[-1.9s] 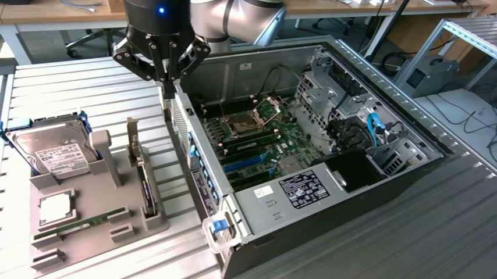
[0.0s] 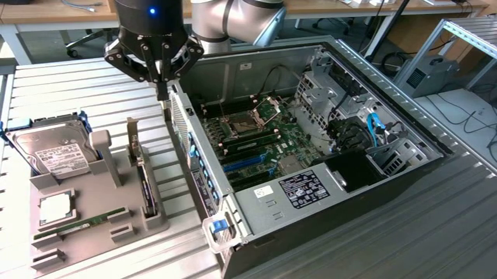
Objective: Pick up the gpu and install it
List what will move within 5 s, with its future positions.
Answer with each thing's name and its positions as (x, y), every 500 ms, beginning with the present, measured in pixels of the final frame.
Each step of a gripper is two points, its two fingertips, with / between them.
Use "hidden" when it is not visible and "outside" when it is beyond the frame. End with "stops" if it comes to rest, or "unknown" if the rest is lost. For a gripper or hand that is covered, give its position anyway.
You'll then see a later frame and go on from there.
gripper: (164, 97)/(163, 97) (162, 98)/(162, 98) (161, 98)/(161, 98) (160, 98)/(160, 98) (159, 98)/(159, 98) (159, 98)/(158, 98) (158, 99)/(158, 99) (157, 99)/(157, 99) (156, 99)/(155, 99) stops

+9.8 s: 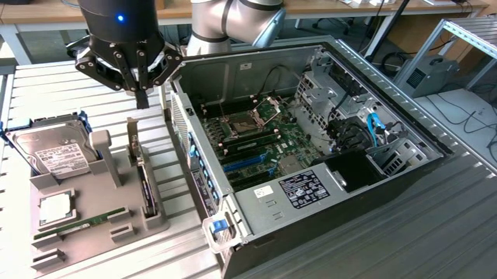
gripper: (145, 105)/(144, 105) (145, 107)/(145, 107) (145, 107)/(145, 107) (145, 108)/(145, 108) (146, 109)/(145, 109) (146, 110)/(146, 110) (146, 111)/(146, 111) (147, 112)/(146, 112) stops

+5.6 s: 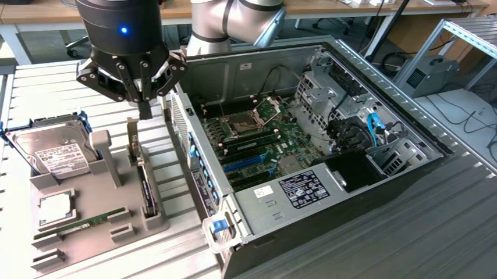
gripper: (148, 116)/(147, 116) (148, 117)/(148, 117) (148, 118)/(148, 118) (149, 120)/(148, 120) (149, 121)/(149, 121) (150, 122)/(149, 122) (150, 123)/(150, 123) (150, 125)/(150, 125) stops

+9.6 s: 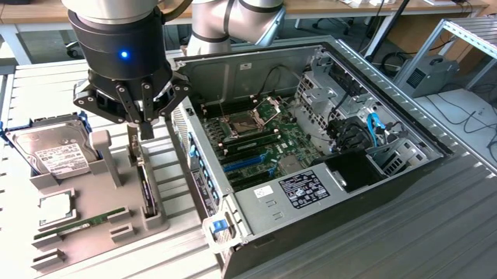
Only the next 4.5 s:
gripper: (149, 135)/(149, 135) (159, 133)/(139, 137) (163, 132)/(134, 137) (163, 132)/(134, 137) (163, 133)/(135, 139) (164, 135)/(135, 140) (163, 136)/(134, 141) stops

